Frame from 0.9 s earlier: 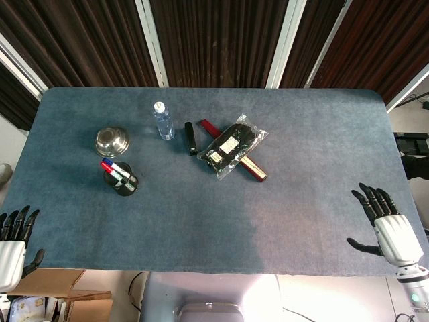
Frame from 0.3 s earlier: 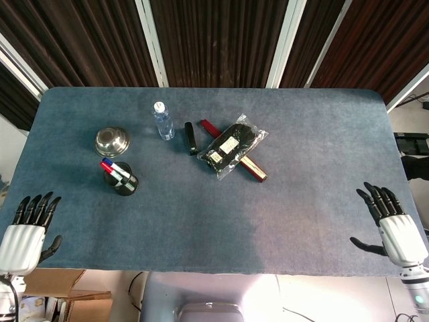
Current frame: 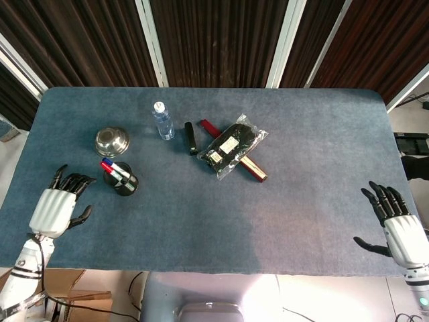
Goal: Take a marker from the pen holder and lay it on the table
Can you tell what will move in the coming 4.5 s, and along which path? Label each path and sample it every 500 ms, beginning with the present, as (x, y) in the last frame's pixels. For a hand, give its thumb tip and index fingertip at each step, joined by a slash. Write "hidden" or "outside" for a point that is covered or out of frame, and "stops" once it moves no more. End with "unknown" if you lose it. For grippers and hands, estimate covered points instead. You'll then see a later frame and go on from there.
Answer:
white marker with black cap: (123, 182) (123, 182) (123, 182) (122, 182) (120, 179) (124, 173) (136, 167) hidden (190, 176) (190, 176)
left robot hand: (90, 206)/(95, 179) (131, 182)/(136, 167) (125, 182)/(126, 171) (126, 179)/(126, 170) (124, 179)/(123, 169) (131, 178)/(130, 167) (162, 167)/(162, 158) (184, 162)/(189, 147) (163, 176)/(171, 141) (77, 183)/(74, 144)

